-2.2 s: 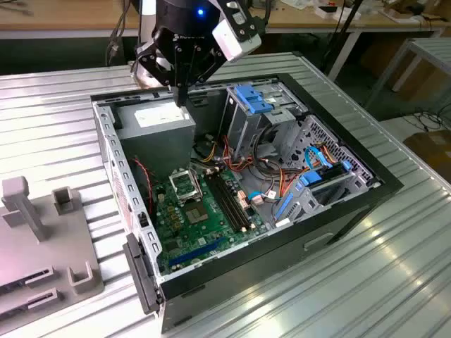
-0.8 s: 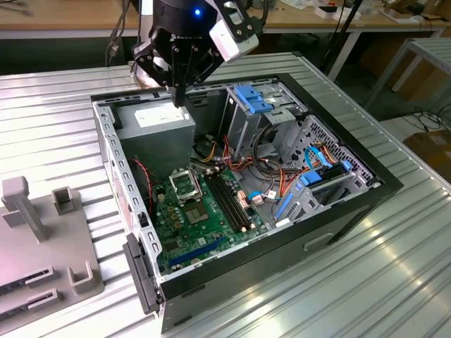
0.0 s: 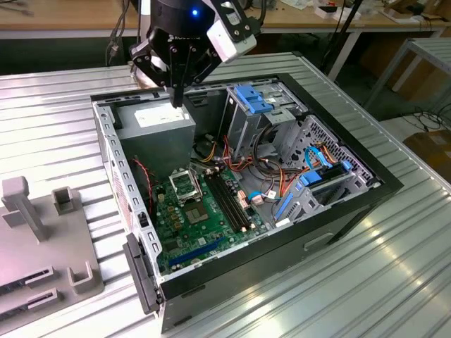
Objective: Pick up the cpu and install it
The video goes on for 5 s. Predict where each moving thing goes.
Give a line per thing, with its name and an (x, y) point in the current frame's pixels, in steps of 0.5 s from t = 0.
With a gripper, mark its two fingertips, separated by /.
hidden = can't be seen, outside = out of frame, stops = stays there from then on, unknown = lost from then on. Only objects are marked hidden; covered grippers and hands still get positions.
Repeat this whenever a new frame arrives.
gripper: (175, 103)/(175, 103) (174, 104)/(174, 104) (173, 104)/(173, 104) (172, 104)/(171, 104) (170, 105)/(170, 105) (169, 105)/(169, 105) (167, 105)/(167, 106) (166, 106)/(166, 106) (165, 106)/(164, 106) stops

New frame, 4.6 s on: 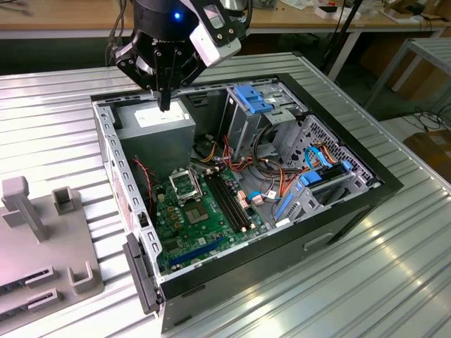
gripper: (163, 107)/(163, 107) (161, 107)/(161, 107) (160, 108)/(159, 108) (158, 108)/(158, 108) (157, 109)/(156, 109) (155, 109)/(155, 109) (153, 109)/(153, 110) (152, 110)/(151, 110) (150, 110)/(149, 111) (148, 111)/(148, 111) (146, 111)/(146, 111)

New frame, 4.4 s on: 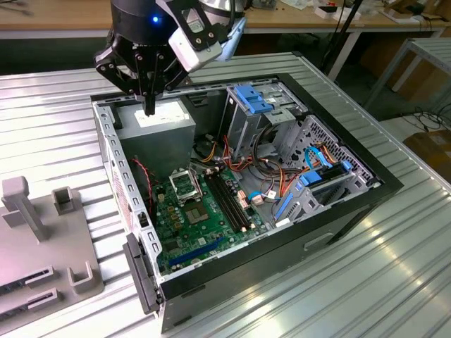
gripper: (148, 111)/(148, 111) (147, 111)/(146, 111) (145, 112)/(144, 112) (143, 112)/(143, 112) (141, 113)/(141, 113) (139, 113)/(139, 113) (137, 114)/(137, 114) (135, 114)/(134, 114) stops

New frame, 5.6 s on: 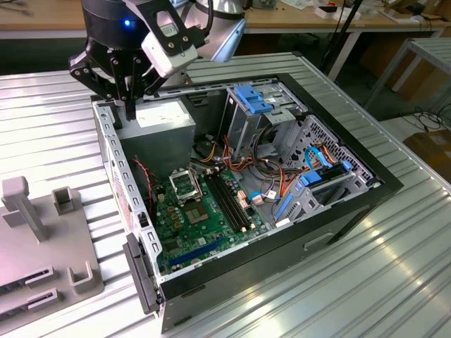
gripper: (130, 115)/(130, 115) (126, 116)/(126, 116) (123, 116)/(122, 117) (120, 117)/(120, 117) (117, 117)/(116, 117) (114, 118)/(114, 118) (111, 118)/(111, 118) (108, 119)/(108, 119) (105, 119)/(105, 119) (102, 120)/(102, 120) (100, 120)/(99, 120)

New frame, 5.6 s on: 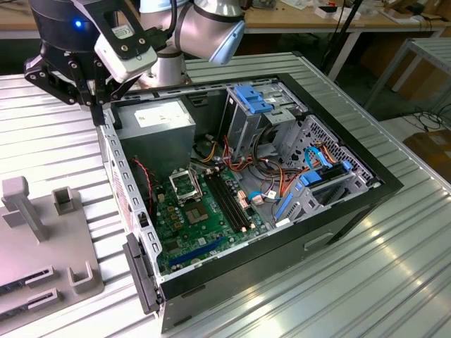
gripper: (98, 120)/(98, 120) (98, 121)/(97, 121) (97, 122)/(97, 122) (93, 124)/(92, 124) (82, 128)/(81, 128) (74, 130)/(74, 130) (68, 131)/(68, 131) (68, 131)/(68, 131) (67, 131)/(67, 131) (61, 132)/(61, 132) (45, 135)/(45, 135)

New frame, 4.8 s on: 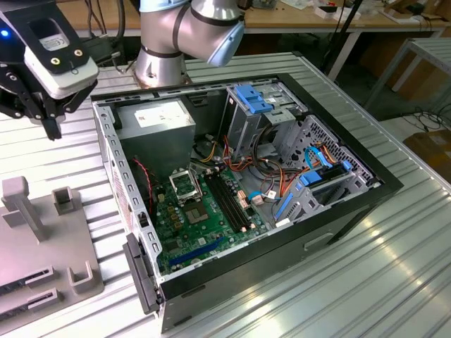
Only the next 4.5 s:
gripper: (54, 134)/(53, 134) (36, 137)/(35, 137) (29, 139)/(29, 139) (25, 141)/(24, 141) (25, 141)/(24, 141) (24, 141)/(24, 141) (12, 143)/(12, 143) outside outside outside

